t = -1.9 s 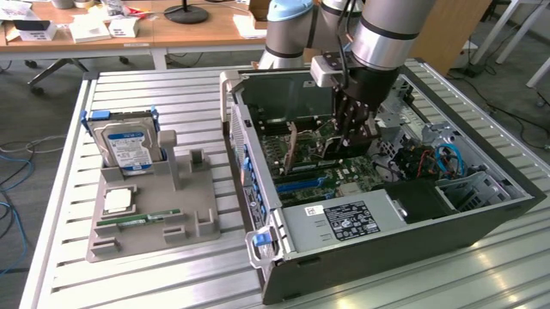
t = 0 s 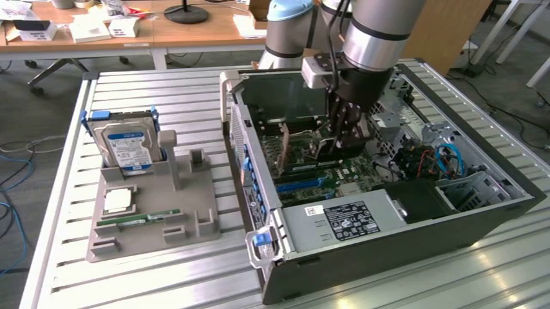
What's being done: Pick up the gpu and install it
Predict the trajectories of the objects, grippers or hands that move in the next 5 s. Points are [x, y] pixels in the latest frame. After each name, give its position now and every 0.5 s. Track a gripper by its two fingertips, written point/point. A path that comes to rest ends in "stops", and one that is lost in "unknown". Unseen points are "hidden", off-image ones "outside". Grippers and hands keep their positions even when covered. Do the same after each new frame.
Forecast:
graphics card with black heatsink: [322, 152] [322, 152] [322, 153] [322, 153] [321, 154] [320, 156] [319, 158] [319, 160] stops
gripper: [332, 145]/[335, 151] [332, 146]/[335, 152] [331, 147]/[335, 153] [331, 147]/[334, 154] [331, 148]/[334, 154] [330, 150]/[333, 157] [329, 152]/[332, 159] [329, 154]/[332, 161] [328, 154]/[331, 161] stops

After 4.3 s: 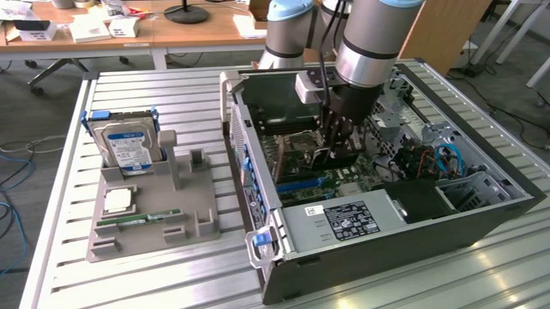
gripper: [326, 154]/[330, 161] [324, 155]/[327, 162] [324, 155]/[327, 162] [323, 157]/[326, 164] [322, 158]/[325, 165] [321, 158]/[325, 165] [321, 158]/[324, 165] [320, 160]/[323, 166] stops

